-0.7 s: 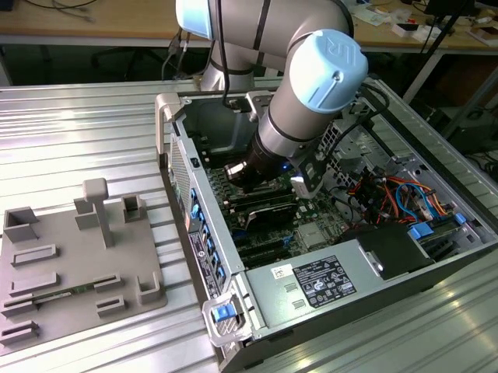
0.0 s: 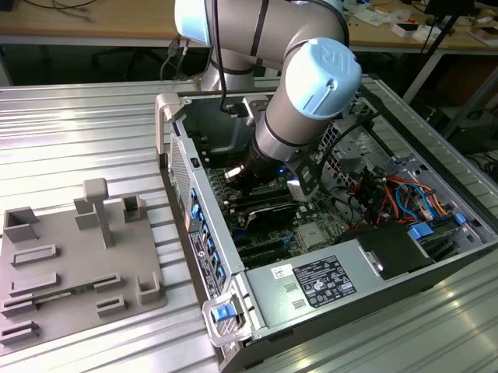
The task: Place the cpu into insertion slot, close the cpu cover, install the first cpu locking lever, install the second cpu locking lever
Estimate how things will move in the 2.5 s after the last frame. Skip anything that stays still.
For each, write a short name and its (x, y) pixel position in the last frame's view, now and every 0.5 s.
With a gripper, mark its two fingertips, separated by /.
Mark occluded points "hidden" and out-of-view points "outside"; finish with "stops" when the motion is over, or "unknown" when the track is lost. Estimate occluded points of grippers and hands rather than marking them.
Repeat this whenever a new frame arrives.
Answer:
gripper: (247, 187)/(247, 187) (245, 187)/(245, 187) (246, 187)/(246, 187) (246, 183)/(246, 183) (246, 179)/(246, 179) (248, 176)/(247, 176)

